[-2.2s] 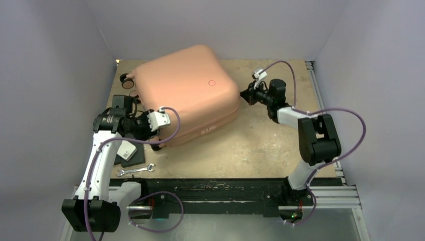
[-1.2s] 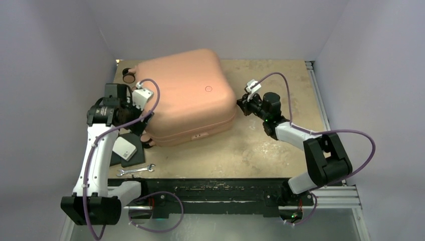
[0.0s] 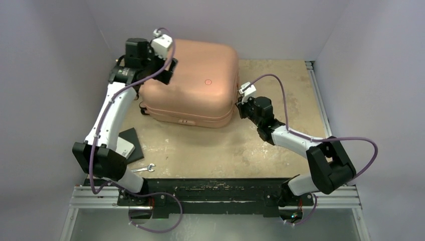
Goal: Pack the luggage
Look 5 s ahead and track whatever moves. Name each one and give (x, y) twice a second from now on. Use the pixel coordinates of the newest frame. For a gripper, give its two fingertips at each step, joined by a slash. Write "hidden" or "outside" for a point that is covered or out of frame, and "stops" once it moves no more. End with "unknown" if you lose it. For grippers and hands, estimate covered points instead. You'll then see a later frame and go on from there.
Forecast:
pink hard-shell suitcase: (191, 83) (191, 83) (191, 83) (191, 83) (191, 83) (192, 81) (192, 81) (192, 81) (192, 81) (194, 83) (197, 89)
robot's left gripper: (153, 63)/(171, 74) (188, 61)/(204, 74) (199, 70)/(211, 81) (200, 72)/(210, 83) (200, 72)/(211, 83) (195, 71)/(208, 85) (183, 85)/(197, 101) (152, 92)/(170, 106) (151, 103)/(169, 116) (144, 102)/(163, 114) (131, 99)/(151, 109)
robot's right gripper: (237, 102)/(237, 102) (237, 99)/(237, 99) (238, 96)/(238, 96) (240, 86)/(240, 86) (241, 69)/(241, 69) (242, 67)/(253, 66) (240, 91)/(249, 90) (239, 86)/(248, 86) (236, 88)/(244, 88) (238, 90)/(238, 90) (242, 107)/(243, 106)

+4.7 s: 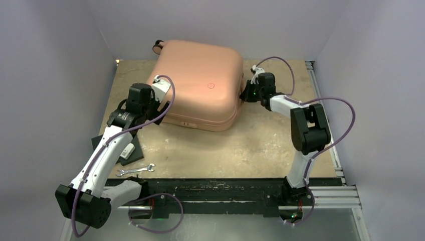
pink hard-shell suitcase: (196, 85) (198, 93) (198, 95) (200, 92) stops
robot's left gripper: (139, 101)/(159, 113) (124, 99)/(146, 107) (116, 97)/(138, 103) (117, 78)/(138, 83) (125, 64)/(147, 67) (154, 53)/(175, 59) (195, 63)/(214, 73) (204, 68)/(221, 79) (209, 68)/(226, 79) (215, 72)/(230, 84) (228, 81)/(240, 97)
robot's right gripper: (241, 97)/(242, 97) (240, 114)/(242, 113) (251, 100)/(258, 96) (250, 93)/(256, 87) (251, 103)/(257, 98) (247, 107)/(252, 103) (249, 108)/(253, 105) (249, 108)/(254, 104) (251, 104)/(251, 104) (253, 104)/(253, 104) (256, 101)/(256, 101)

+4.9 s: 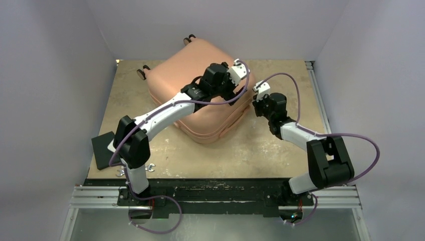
pink hard-shell suitcase: (201, 90) (201, 90) (201, 90) (201, 90) (201, 90) (201, 90) (199, 91) (198, 93) (197, 95) (197, 98) (197, 99)
robot's left gripper: (227, 81)/(239, 97) (233, 86)/(243, 102) (240, 136)/(245, 154) (236, 126)/(243, 143) (235, 122)/(241, 139) (233, 123)/(236, 128) (230, 132)/(231, 134) (219, 144)/(219, 146) (216, 146)/(216, 149) (211, 146)/(209, 157) (229, 131)/(225, 156)
robot's right gripper: (255, 102)/(255, 102) (257, 98)/(257, 98) (257, 97)/(257, 97) (257, 97)/(257, 97) (257, 97)/(257, 97) (257, 97)/(257, 97) (258, 97)/(258, 97) (256, 101)/(256, 101) (250, 96)/(250, 96) (254, 89)/(259, 86) (259, 85)/(267, 80)

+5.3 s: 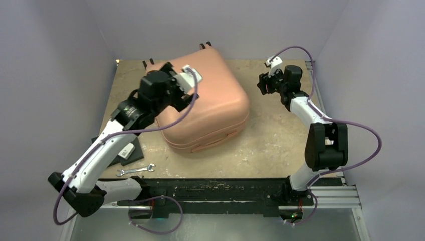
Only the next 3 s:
pink hard-shell suitcase: (197, 99) (197, 99) (197, 99) (204, 98) (215, 99) (220, 99) (221, 99)
robot's left gripper: (172, 76)/(189, 95) (102, 86)/(124, 89) (125, 103)/(128, 103) (148, 91)/(150, 91) (166, 85)/(169, 86) (161, 80)/(174, 85) (159, 86)/(174, 102)
robot's right gripper: (258, 85)/(267, 79) (250, 79)/(263, 72) (248, 81)/(262, 73) (249, 91)/(262, 82) (261, 90)/(277, 82) (264, 93)/(282, 82) (265, 101)/(284, 81)

